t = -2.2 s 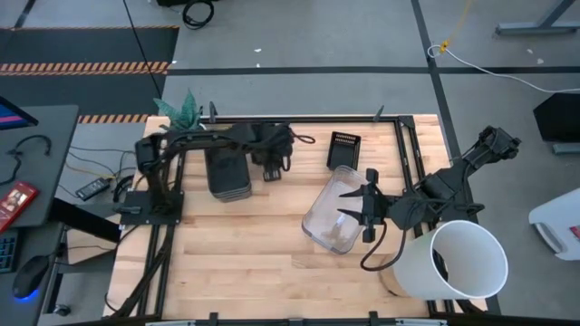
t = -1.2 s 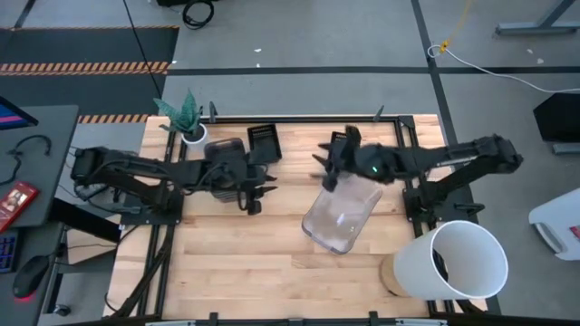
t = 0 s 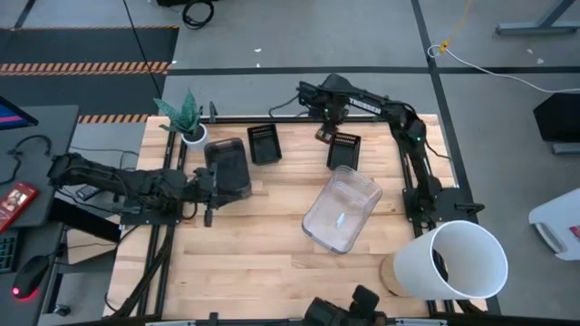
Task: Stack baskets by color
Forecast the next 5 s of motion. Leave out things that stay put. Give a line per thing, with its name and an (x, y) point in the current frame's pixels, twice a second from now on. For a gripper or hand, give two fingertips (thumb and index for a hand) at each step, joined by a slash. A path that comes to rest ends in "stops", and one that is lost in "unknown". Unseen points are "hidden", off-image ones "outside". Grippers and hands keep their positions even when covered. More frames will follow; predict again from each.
black slotted basket: (343, 151) (343, 151) (345, 153) (347, 155) (347, 155) (347, 155) (334, 150) (313, 143) (291, 135) (267, 132) (267, 132)
hand on the right: outside (367, 315)/(380, 301) (366, 315)/(378, 302) (365, 317)/(377, 305) (362, 314)/(373, 298) (361, 315)/(371, 298) outside outside outside outside (288, 322)/(303, 314)
robot's left gripper: (241, 194)/(241, 198) (241, 198)/(240, 202) (241, 198)/(241, 202) (241, 198)/(241, 201) (241, 199)/(240, 202) (241, 199)/(240, 202) (241, 199)/(240, 202) (241, 198)/(241, 201) (241, 195)/(241, 199) (241, 191)/(241, 194) (231, 203)/(231, 204)
robot's right gripper: (335, 132)/(339, 125) (338, 137)/(342, 124) (340, 145)/(343, 134) (342, 143)/(343, 137) (344, 142)/(343, 134) (342, 147)/(341, 135) (341, 144)/(340, 140) (322, 130)/(322, 130) (290, 113)/(290, 113) (273, 108)/(273, 108) (276, 111)/(276, 111)

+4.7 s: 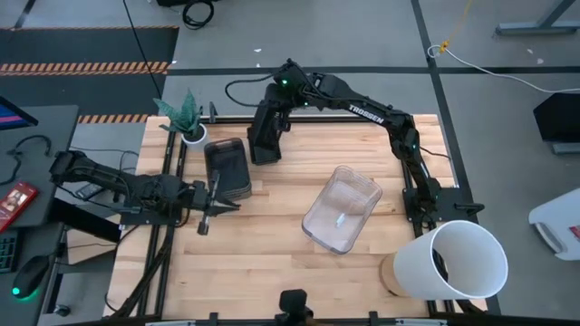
black slotted basket: (266, 129) (268, 135) (256, 133) (265, 138) (274, 144) (280, 144) (285, 148) (295, 161) (300, 170) stops
black slotted basket: (264, 144) (264, 144) (264, 144) (269, 146) (274, 148) (278, 148) (280, 151) (293, 164) (299, 172) stops
hand on the right: outside (288, 322)/(303, 314) (285, 324)/(298, 317) (287, 323)/(301, 315) (289, 323)/(303, 313) (295, 322)/(311, 310) (301, 324)/(316, 313) outside outside outside outside
robot's left gripper: (240, 206)/(239, 208) (224, 205)/(224, 205) (216, 211)/(216, 212) (209, 222)/(209, 222) stops
robot's right gripper: (272, 103)/(272, 103) (272, 114)/(272, 114) (264, 110)/(264, 110) (269, 111)/(269, 111) (273, 123)/(273, 123) (282, 126)/(282, 125) (289, 128)/(289, 128) (295, 144)/(295, 144) (298, 153)/(298, 152) (297, 156)/(298, 150) (298, 154)/(299, 147)

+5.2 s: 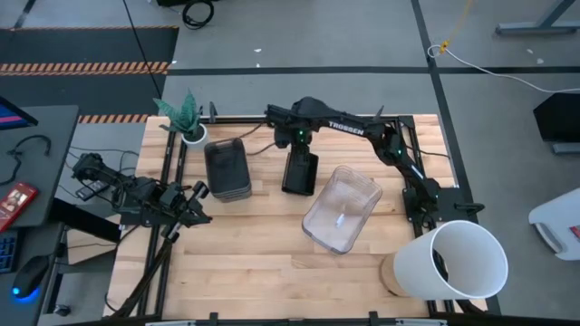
robot's left gripper: (210, 220)/(209, 222) (210, 220)/(209, 222) (210, 221)/(209, 222) (211, 219)/(210, 221) (220, 203)/(219, 204) (215, 197)/(215, 197) (217, 188)/(217, 189) (217, 180)/(217, 180) (223, 183)/(223, 184) (220, 192)/(220, 193) (221, 192)/(220, 193)
robot's right gripper: (299, 153)/(299, 145) (295, 167)/(287, 160) (294, 170)/(289, 167) (293, 169)/(292, 168) (300, 161)/(300, 161) (315, 171)/(315, 171) (337, 180)/(337, 180) (352, 180)/(352, 179) (358, 181)/(358, 181) (359, 187)/(359, 187) (359, 187)/(359, 187)

